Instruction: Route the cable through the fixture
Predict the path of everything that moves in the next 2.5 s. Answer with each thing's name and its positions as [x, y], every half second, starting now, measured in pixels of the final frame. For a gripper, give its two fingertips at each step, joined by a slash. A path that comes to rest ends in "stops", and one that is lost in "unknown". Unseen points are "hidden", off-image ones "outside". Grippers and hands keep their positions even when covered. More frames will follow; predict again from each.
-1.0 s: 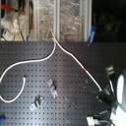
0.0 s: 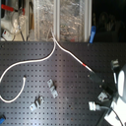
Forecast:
white cable with red mark: [50, 65] [50, 65] [50, 64] [50, 63] stops
robot's right gripper: [107, 92]/[108, 91] [106, 91]/[106, 90] [101, 89]/[102, 89] [100, 87]/[101, 86] [100, 85]/[101, 84] [98, 85]/[99, 85]

